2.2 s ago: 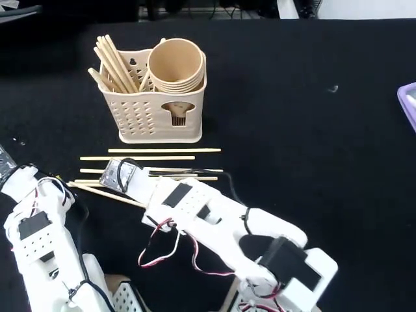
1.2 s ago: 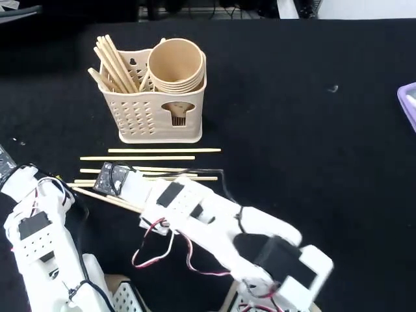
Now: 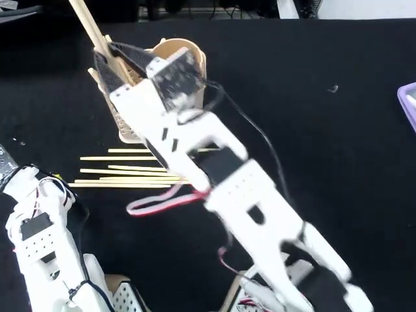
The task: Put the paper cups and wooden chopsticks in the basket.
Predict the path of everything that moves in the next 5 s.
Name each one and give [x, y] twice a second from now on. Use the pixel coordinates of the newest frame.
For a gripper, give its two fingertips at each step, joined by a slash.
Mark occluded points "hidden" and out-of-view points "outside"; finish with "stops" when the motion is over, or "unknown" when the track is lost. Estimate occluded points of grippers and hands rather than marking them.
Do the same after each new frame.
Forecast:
wooden chopstick: [92, 29] [101, 26] [100, 38] [109, 55] [116, 86] stops
wooden chopstick: [110, 55] [112, 44] [112, 54] [118, 68] [116, 96] stops
wooden chopstick: [113, 185] [113, 185] [113, 185] [113, 185] [113, 185] [114, 185] [118, 188] [135, 198] [135, 198] [135, 199] hidden
wooden chopstick: [133, 182] [133, 182] [133, 182] [133, 182] [133, 182] [133, 182] [133, 182] [133, 182] [133, 184] [133, 194] hidden
wooden chopstick: [159, 178] [159, 178] [159, 178] [159, 178] [159, 178] [159, 178] [159, 178] [159, 178] [158, 181] [156, 193] hidden
wooden chopstick: [138, 173] [138, 173] [138, 173] [138, 173] [138, 173] [138, 173] [138, 173] [138, 173] [138, 176] [134, 186] [134, 186]
wooden chopstick: [166, 170] [166, 170] [166, 170] [166, 170] [166, 170] [166, 170] [166, 170] [166, 170] [165, 172] [161, 179] [161, 179]
right gripper: [95, 51]/[108, 43] [91, 22]/[102, 16] [100, 51]/[112, 45] [115, 66]/[126, 59] [130, 95]/[148, 81] [143, 162]/[159, 148] [150, 199]/[161, 183] [157, 199]/[168, 181] [152, 187]/[163, 168] [147, 199]/[157, 179] [143, 204]/[152, 186]

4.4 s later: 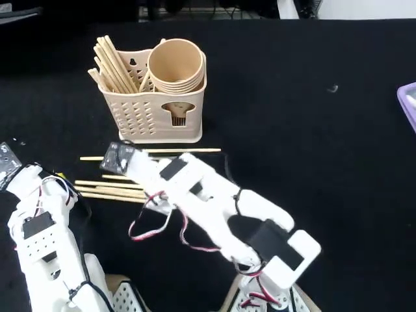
wooden chopstick: [135, 199] hidden hidden hidden [149, 209] [149, 220] [149, 222] hidden [131, 215] [144, 179] [129, 105]
wooden chopstick: [133, 194] hidden hidden hidden [131, 205] [131, 205] [131, 205] hidden [146, 218] [157, 186] [139, 116]
right gripper: [148, 198]/[159, 178] [144, 203]/[153, 185] [140, 209]/[147, 191] [135, 214]/[142, 198] [151, 217]/[157, 202] [144, 221]/[149, 205] [129, 228]/[135, 206] [126, 225]/[130, 212] [129, 217]/[132, 211] [146, 185]/[150, 179] [131, 116]/[139, 108]

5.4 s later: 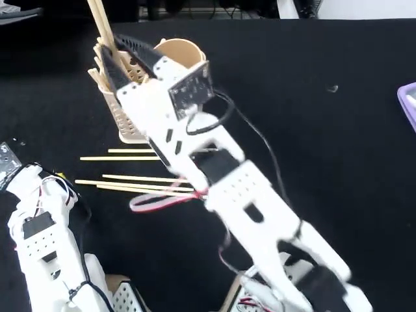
wooden chopstick: [106, 31] [114, 31] [118, 47] [120, 79] stops
wooden chopstick: [110, 44] [118, 43] [121, 58] [130, 70] stops
wooden chopstick: [156, 192] [156, 192] [156, 192] [156, 192] [156, 192] [156, 193] [156, 194] [155, 195] [174, 206] [192, 218] [194, 216]
wooden chopstick: [134, 186] [134, 186] [134, 186] [134, 186] [134, 186] [134, 187] [133, 187] [133, 188] [152, 197] [170, 206] hidden
right gripper: [103, 45]/[114, 36] [106, 26]/[117, 18] [117, 57]/[129, 51] [146, 88]/[166, 78] [162, 181]/[176, 166] [158, 186]/[168, 174] [153, 192]/[160, 181] [149, 198]/[153, 188] [165, 207]/[169, 199] [182, 216]/[185, 209] [174, 211]/[177, 204]

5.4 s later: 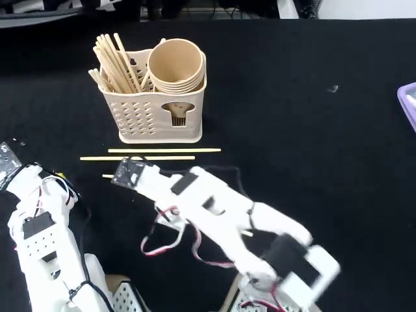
wooden chopstick: [196, 215] [167, 151] [138, 87] [116, 40] [121, 60] [124, 73] stops
wooden chopstick: hidden hidden hidden [113, 29] [118, 57] [121, 74] stops
left gripper: [64, 176]/[56, 181] [64, 176]/[56, 181] [64, 176]/[56, 181] [64, 176]/[56, 181] [64, 176]/[56, 181] [64, 176]/[56, 181] [63, 175]/[55, 179] [71, 154]/[63, 159] [75, 142]/[67, 146] [82, 146]/[76, 150] [82, 143]/[76, 148]
right gripper: [168, 207]/[171, 200] [146, 144]/[153, 138] [124, 82]/[135, 75] [108, 36]/[123, 28] [116, 51]/[133, 43] [141, 87]/[160, 77] [177, 150]/[193, 139] [187, 170]/[199, 160] [189, 166]/[200, 158] stops

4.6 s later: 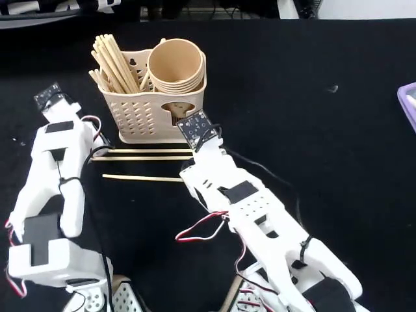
wooden chopstick: [161, 179] [161, 179] [161, 179] [160, 182] [160, 185] [159, 188] [159, 188] [160, 189] [161, 191] stops
wooden chopstick: [137, 158] [137, 158] [137, 158] [138, 168] [138, 180] [138, 190] stops
wooden chopstick: [164, 150] [164, 150] [164, 150] [162, 157] [160, 166] [158, 173] stops
left gripper: [84, 147]/[78, 151] [82, 142]/[75, 147] [83, 142]/[76, 146] [92, 158]/[80, 162] [103, 178]/[85, 181] [114, 195]/[90, 197] [120, 196]/[95, 199] [123, 198]/[99, 199] [124, 199]/[102, 196] [127, 199]/[106, 193] [130, 199]/[111, 189]

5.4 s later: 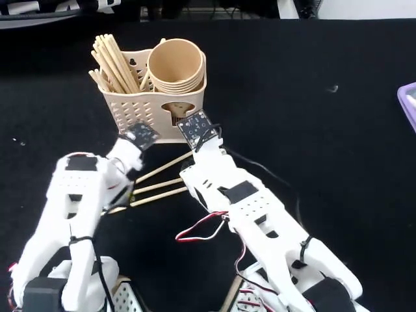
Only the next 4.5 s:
wooden chopstick: [139, 191] [140, 192] [140, 193] [142, 195] [143, 196] stops
wooden chopstick: [155, 172] [155, 172] [155, 172] [149, 172] [142, 172] [135, 172] [136, 172] [134, 172] [128, 172] [109, 166]
left gripper: [132, 200]/[114, 187] [136, 195]/[120, 183] [141, 190]/[126, 179] [131, 192]/[118, 180] [118, 197]/[107, 182] [105, 202]/[95, 183] [115, 197]/[104, 181] [120, 188]/[111, 178] [118, 181]/[113, 177] [101, 174]/[97, 170]

